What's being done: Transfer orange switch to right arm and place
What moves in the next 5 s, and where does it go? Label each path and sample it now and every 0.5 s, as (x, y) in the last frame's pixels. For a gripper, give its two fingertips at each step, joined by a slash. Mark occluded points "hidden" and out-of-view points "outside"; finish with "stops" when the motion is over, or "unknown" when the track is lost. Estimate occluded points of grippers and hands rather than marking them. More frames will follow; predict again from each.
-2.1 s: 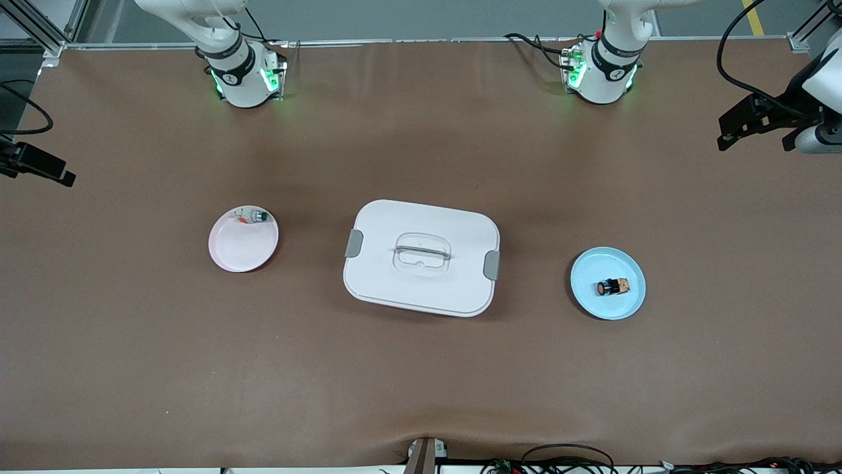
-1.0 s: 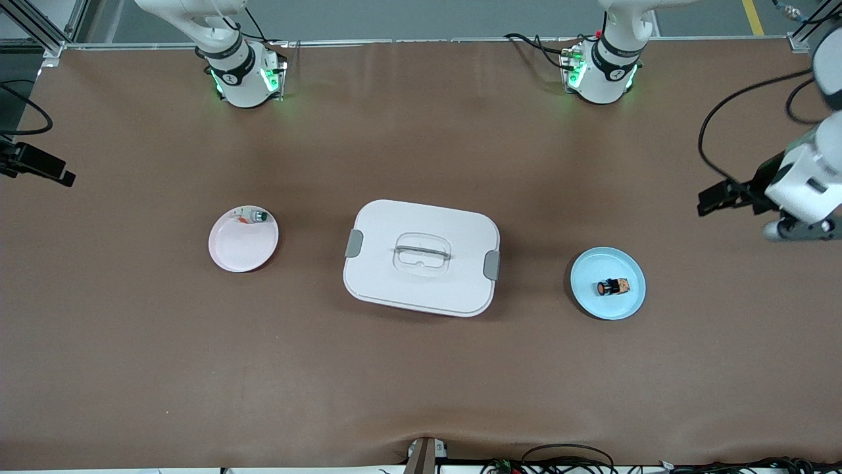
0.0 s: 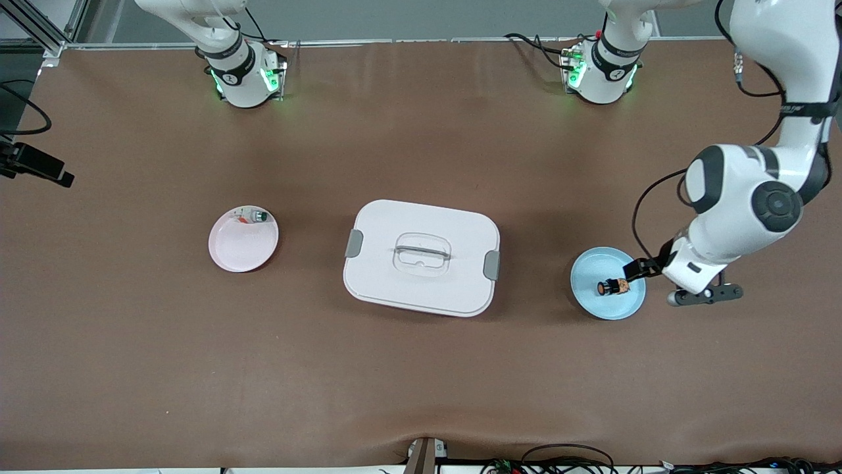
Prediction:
orange and black switch: (613, 287) (613, 287) (613, 287) (613, 287) (615, 285) (616, 283) (611, 276) (587, 253) (526, 235) (448, 216) (410, 201)
robot's left gripper: (630, 279)/(668, 274) (610, 288)/(646, 283) (605, 291)/(639, 286) (600, 293)/(633, 287) (599, 291)/(631, 286) (601, 288)/(625, 284) (613, 284)/(639, 280) (589, 261)/(617, 256) (515, 242)/(541, 230) (433, 221)/(453, 200) (399, 210)/(409, 182)
robot's right gripper: (18, 173)/(69, 181) (22, 178)/(73, 187) (42, 195)/(91, 204) (55, 209)/(103, 217) (60, 217)/(107, 225) (62, 234)/(108, 242) (60, 239)/(107, 242) (60, 236)/(102, 239) (66, 229)/(105, 233) (124, 232)/(154, 235) (197, 211)/(217, 210)

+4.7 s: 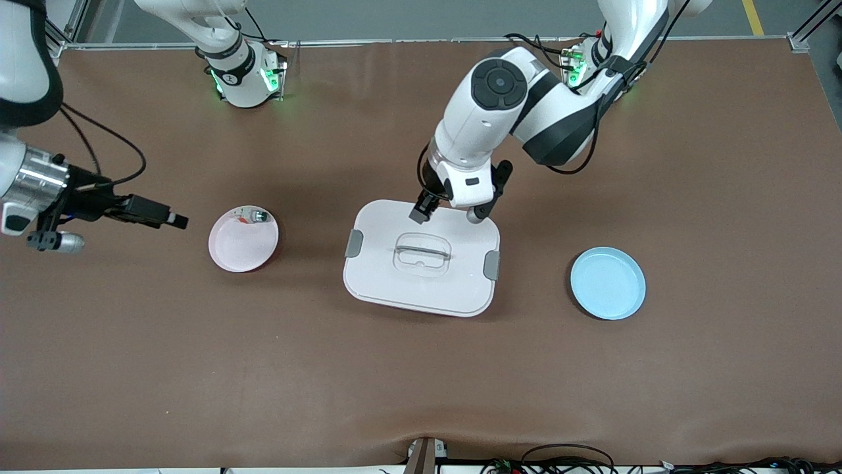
orange and black switch: (424, 209) (399, 195) (386, 186) (383, 184) (383, 184) (382, 184) (379, 181) (378, 180) (378, 179) (348, 196) (318, 214)
robot's left gripper: (417, 217)/(432, 193) (387, 203)/(395, 174) (377, 194)/(381, 165) (376, 193)/(380, 164) (375, 194)/(380, 164) (375, 193)/(380, 163) (372, 190)/(377, 160) (371, 189)/(377, 160) (371, 190)/(376, 160) (381, 193)/(389, 153) (434, 203)/(451, 164)
robot's right gripper: (159, 225)/(184, 225) (237, 187)/(259, 185) (295, 157)/(323, 144) (341, 164)/(365, 148) (353, 174)/(374, 159) (356, 177)/(377, 162) (367, 178)/(389, 164) (382, 176)/(393, 168) (383, 176)/(392, 169) (384, 184)/(393, 175) (332, 218)/(343, 206)

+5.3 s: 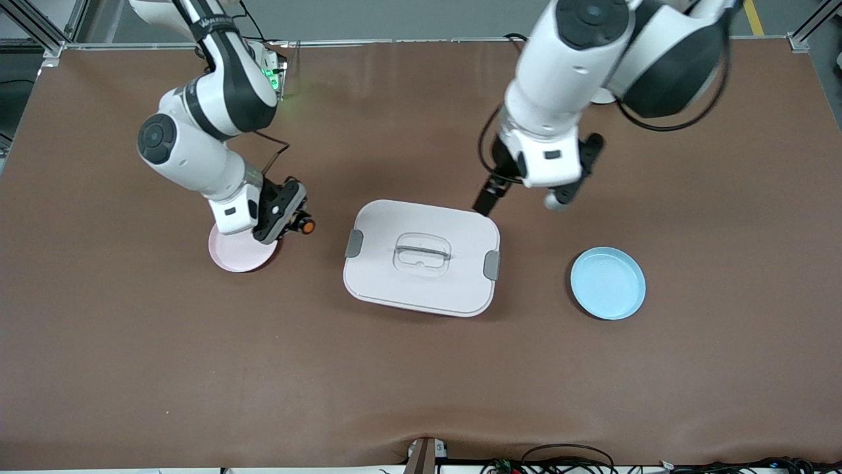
orange and black switch: (301, 224) (273, 236) (244, 248) stops
robot's left gripper: (483, 211)/(508, 174) (575, 208)/(616, 180) (634, 205)/(683, 188) (658, 195)/(711, 184) (660, 191)/(714, 184) (664, 190)/(719, 184) (676, 181)/(733, 175) (692, 155)/(752, 152) (697, 152)/(756, 149) (704, 153)/(763, 150) (705, 154)/(764, 150)
robot's right gripper: (299, 228)/(308, 216) (236, 246)/(242, 232) (227, 258)/(232, 244) (230, 263)/(235, 251) (237, 254)/(240, 242) (237, 252)/(241, 240) (231, 261)/(242, 230) (193, 251)/(206, 216) (137, 227)/(168, 195) (95, 195)/(140, 175) (58, 175)/(108, 171)

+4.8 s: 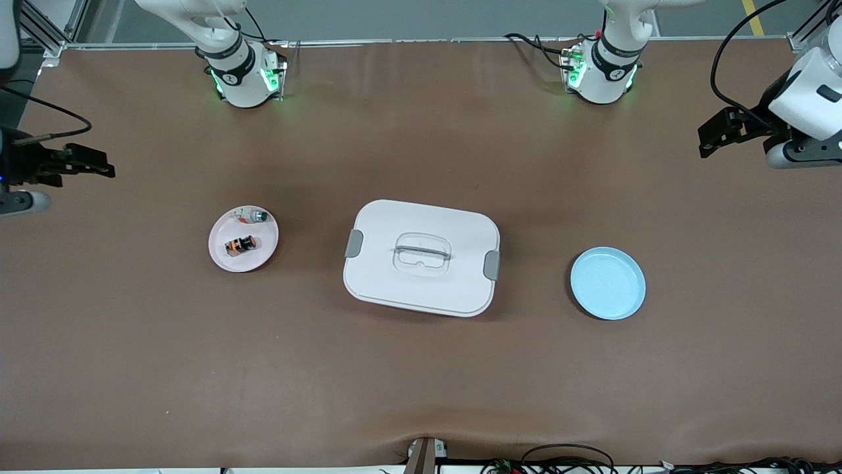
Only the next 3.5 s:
robot's left gripper: (704, 153)/(763, 150) (704, 154)/(764, 151) (700, 152)/(759, 151) (699, 146)/(759, 149) (699, 145)/(758, 148) (701, 140)/(761, 143) stops
robot's right gripper: (63, 181)/(112, 172) (56, 174)/(107, 172) (37, 167)/(91, 164) (46, 165)/(100, 162) (40, 166)/(93, 167) (38, 164)/(91, 165) (29, 163)/(81, 165) (29, 163)/(81, 165)

